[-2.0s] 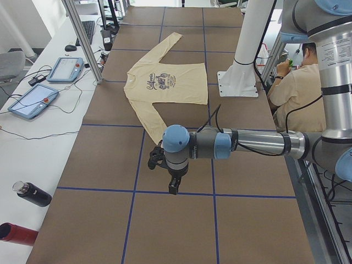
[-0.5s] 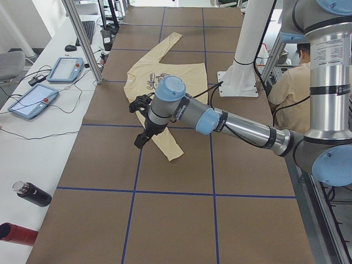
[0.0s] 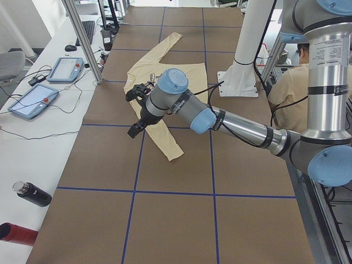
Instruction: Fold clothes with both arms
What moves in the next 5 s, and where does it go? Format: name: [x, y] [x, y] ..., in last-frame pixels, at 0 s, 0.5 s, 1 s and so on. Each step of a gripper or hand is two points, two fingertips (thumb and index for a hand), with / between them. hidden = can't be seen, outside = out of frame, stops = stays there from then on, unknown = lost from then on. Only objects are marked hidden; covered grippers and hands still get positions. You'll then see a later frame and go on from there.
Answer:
robot's right gripper: [171, 1]/outside [174, 11]/[174, 7] [175, 21]/[175, 17] [174, 28]/[174, 25] [174, 32]/[174, 29] [173, 34]/[173, 31] stops

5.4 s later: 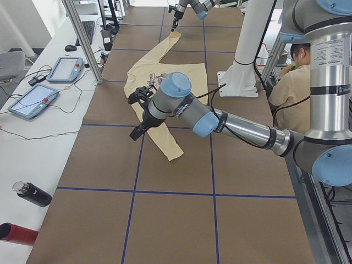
robot's left gripper: [134, 139]/[149, 127] [134, 139]/[149, 127] [134, 139]/[149, 127] [134, 140]/[149, 128] [134, 142]/[149, 130] [134, 142]/[148, 130] [134, 143]/[148, 131] [138, 135]/[152, 124] [150, 134]/[161, 123] [163, 147]/[171, 135] [170, 156]/[176, 144]
robot's right gripper: [171, 30]/[171, 30] [159, 25]/[159, 25] [145, 36]/[145, 36] [140, 59]/[140, 59] [139, 75]/[139, 75] [136, 77]/[137, 76] [128, 72]/[134, 66] [125, 56]/[130, 49] [141, 33]/[142, 27] [159, 18]/[158, 12] [168, 13]/[167, 8]

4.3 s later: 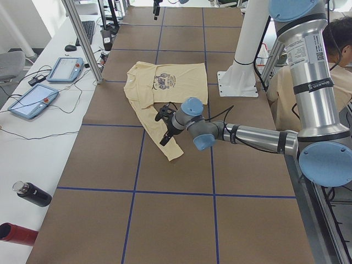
yellow long-sleeve shirt: [162, 93] [162, 93] [162, 93] [162, 93] [162, 93] [162, 93] [162, 92] [162, 91] [163, 89] [163, 86] [163, 85]
robot's left gripper: [160, 142]/[169, 130] [168, 155]/[174, 142] [174, 155]/[179, 145] [177, 155]/[181, 147] [178, 155]/[182, 148] [179, 153]/[179, 153] [179, 146]/[179, 146] [175, 127]/[175, 127] [162, 90]/[162, 90] [153, 66]/[153, 66] [147, 53]/[147, 53]
robot's right gripper: [154, 21]/[153, 15] [167, 14]/[165, 9] [169, 12]/[167, 7] stops

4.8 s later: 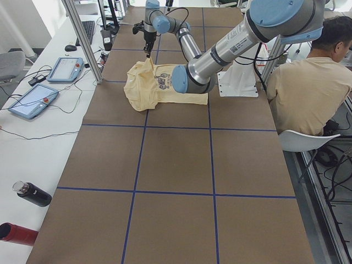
robot's left gripper: [148, 57]/[148, 57] [149, 53]/[149, 52] [152, 51]/[154, 44] [155, 62]/[158, 54] [170, 81]/[174, 71] [188, 97]/[191, 86] [201, 104]/[201, 94] [204, 104]/[204, 100] [205, 104]/[205, 101] [205, 105]/[205, 102] [205, 104]/[205, 104]
robot's right gripper: [168, 11]/[167, 7] [169, 11]/[167, 7] [168, 12]/[166, 7] [168, 21]/[168, 17] [180, 40]/[180, 35] [191, 51]/[192, 46] [193, 52]/[194, 47] stops

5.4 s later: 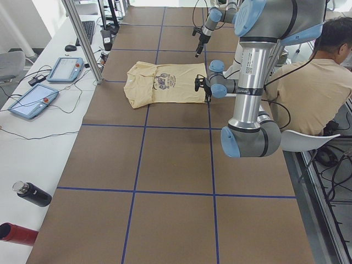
yellow long-sleeve shirt: [164, 84] [164, 84] [164, 84] [164, 84] [164, 83] [165, 83] [172, 81] [179, 79] [178, 82] [176, 85] [175, 85]
robot's left gripper: [206, 102]/[206, 102] [206, 100]/[206, 100] [206, 99]/[206, 99] [206, 99]/[206, 99] [206, 98]/[206, 98] [206, 97]/[206, 97] [208, 90]/[208, 89] [220, 72]/[220, 72] [218, 71]/[218, 71] [194, 75]/[194, 75] [183, 76]/[183, 76]
robot's right gripper: [196, 57]/[197, 51] [200, 62]/[200, 58] [202, 65]/[202, 62] [202, 66]/[202, 63] [201, 65]/[201, 64] [201, 65]/[201, 64] [201, 59]/[201, 59] [213, 42]/[213, 42] [212, 38]/[212, 38] [192, 41]/[192, 41] [181, 41]/[181, 40]

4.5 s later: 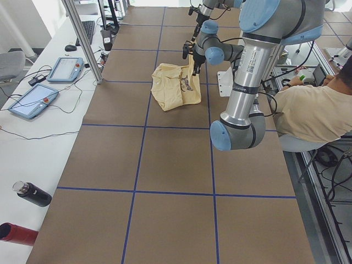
human hand on the right: [326, 81]/[328, 76] [324, 83]/[324, 81] [322, 84]/[321, 85] [321, 86]/[317, 89] [321, 87]/[317, 90] [308, 82]/[304, 82] [294, 78]/[290, 74] [296, 75]/[292, 72] [298, 73]/[295, 70] outside outside
robot's left gripper: [194, 75]/[194, 75] [183, 76]/[183, 76] [175, 83]/[175, 82] [162, 92]/[162, 92] [156, 96]/[156, 95] [154, 97]/[156, 93] [162, 96]/[166, 86] [181, 100]/[182, 89] [191, 102]/[192, 92] [192, 104]/[192, 95] [193, 104]/[194, 97]
robot's right gripper: [193, 42]/[193, 41] [182, 40]/[182, 40] [170, 46]/[170, 46] [161, 52]/[161, 52] [157, 59]/[157, 59] [154, 58]/[156, 54] [155, 45]/[157, 40] [155, 34]/[156, 29] [155, 31]/[156, 26] stops

